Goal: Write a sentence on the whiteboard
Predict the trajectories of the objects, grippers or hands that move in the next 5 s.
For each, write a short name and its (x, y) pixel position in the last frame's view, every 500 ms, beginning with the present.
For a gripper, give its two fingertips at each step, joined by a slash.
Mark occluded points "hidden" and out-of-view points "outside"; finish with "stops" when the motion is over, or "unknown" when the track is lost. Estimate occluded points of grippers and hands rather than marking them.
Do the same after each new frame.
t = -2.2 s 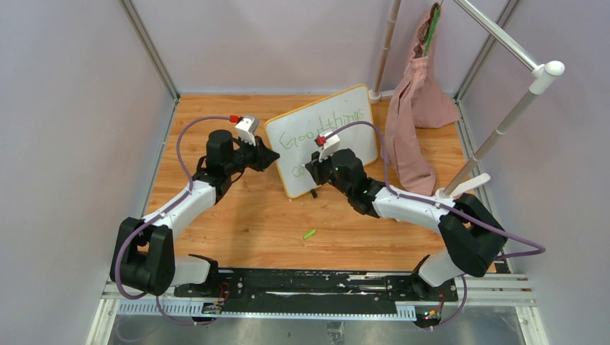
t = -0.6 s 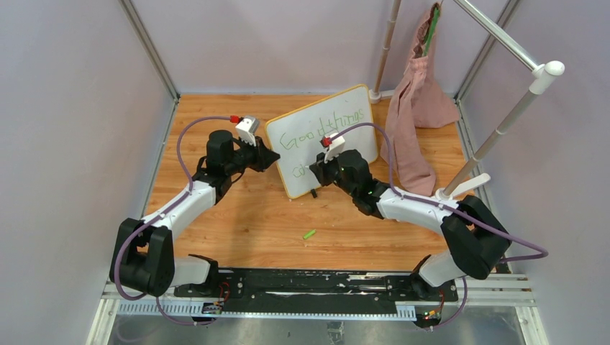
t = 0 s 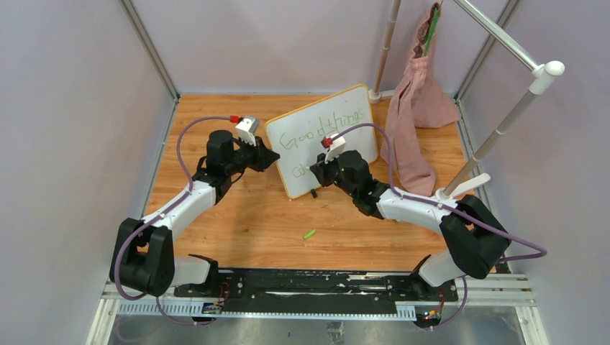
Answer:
marker pen: (316, 171) (317, 173) (318, 169) (320, 168) (323, 171) (321, 165) (323, 164) (326, 167) (327, 165) (327, 162) (327, 159)
robot's right gripper: (312, 166)/(313, 165) (313, 169)/(315, 169) (312, 164)/(313, 163) (315, 161)/(317, 160) (319, 167)/(320, 166) (317, 161)/(318, 160) (319, 160)/(320, 159) (322, 162)/(323, 162) (325, 161)/(327, 160) (325, 155)/(326, 154) (322, 155)/(324, 154)

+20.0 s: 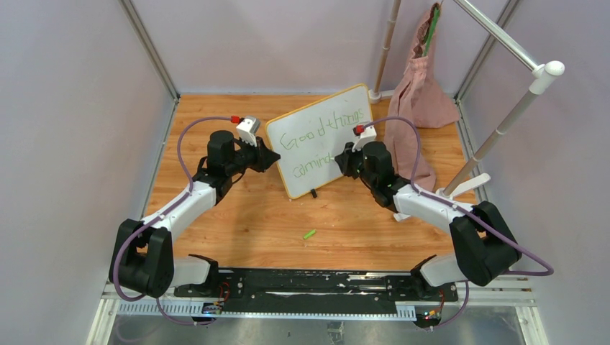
marker pen: (341, 160) (342, 164) (340, 168) (336, 172) (338, 171) (349, 168) (354, 168) (353, 165) (351, 168) stops
robot's right gripper: (337, 157)/(339, 156) (338, 163)/(340, 162) (336, 165)/(338, 165) (329, 171)/(331, 170) (332, 165)/(333, 165) (347, 163)/(348, 163) (348, 164)/(350, 163) (349, 159)/(351, 158) (346, 163)/(348, 163) stops

